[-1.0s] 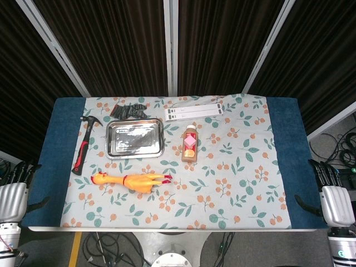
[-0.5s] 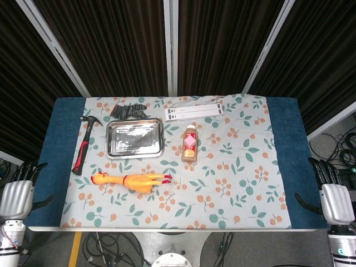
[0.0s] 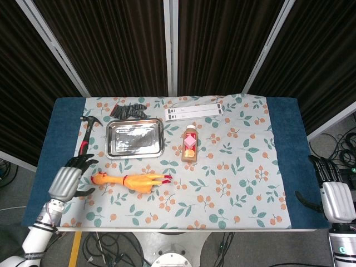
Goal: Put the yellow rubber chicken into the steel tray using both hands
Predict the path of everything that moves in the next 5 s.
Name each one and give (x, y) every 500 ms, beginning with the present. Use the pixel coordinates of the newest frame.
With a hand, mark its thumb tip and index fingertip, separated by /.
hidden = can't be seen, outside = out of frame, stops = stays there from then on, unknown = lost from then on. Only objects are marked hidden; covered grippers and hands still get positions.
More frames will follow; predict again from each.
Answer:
yellow rubber chicken: (133, 181) (133, 181) (133, 181) (134, 175) (140, 179) (156, 160) (164, 152) (164, 151) (163, 152) (164, 152) (162, 149)
left robot hand: (95, 189)/(98, 162) (112, 189)/(117, 166) (116, 187)/(119, 171) (113, 184)/(115, 175) (115, 182)/(117, 175) (130, 167)/(132, 158) (139, 159)/(140, 150) stops
right robot hand: (295, 191)/(309, 155) (297, 192)/(310, 156) (297, 192)/(310, 157) (295, 193)/(308, 157) (280, 190)/(286, 152) (229, 183)/(219, 147) (196, 173)/(177, 139) (183, 164)/(167, 139) (179, 162)/(165, 142) (179, 162)/(167, 142) (183, 166)/(162, 132)

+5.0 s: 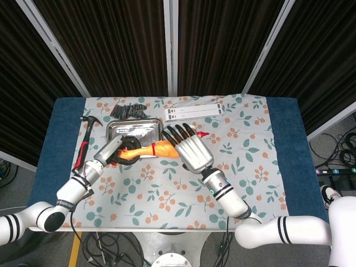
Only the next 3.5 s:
yellow rubber chicken: (162, 149) (162, 154) (162, 156) (154, 146) (136, 133) (133, 131) (131, 136) (130, 137)
left robot hand: (138, 158)/(140, 148) (138, 158)/(140, 149) (137, 159)/(139, 149) (130, 154)/(131, 144) (116, 146)/(117, 136) (117, 145)/(117, 134) (115, 147)/(110, 122) (74, 168)/(65, 135)
right robot hand: (183, 166)/(162, 132) (173, 165)/(161, 145) (172, 169)/(161, 147) (184, 164)/(165, 128) (215, 165)/(202, 128) (229, 163)/(219, 125) (241, 166)/(234, 126) (270, 175)/(273, 138)

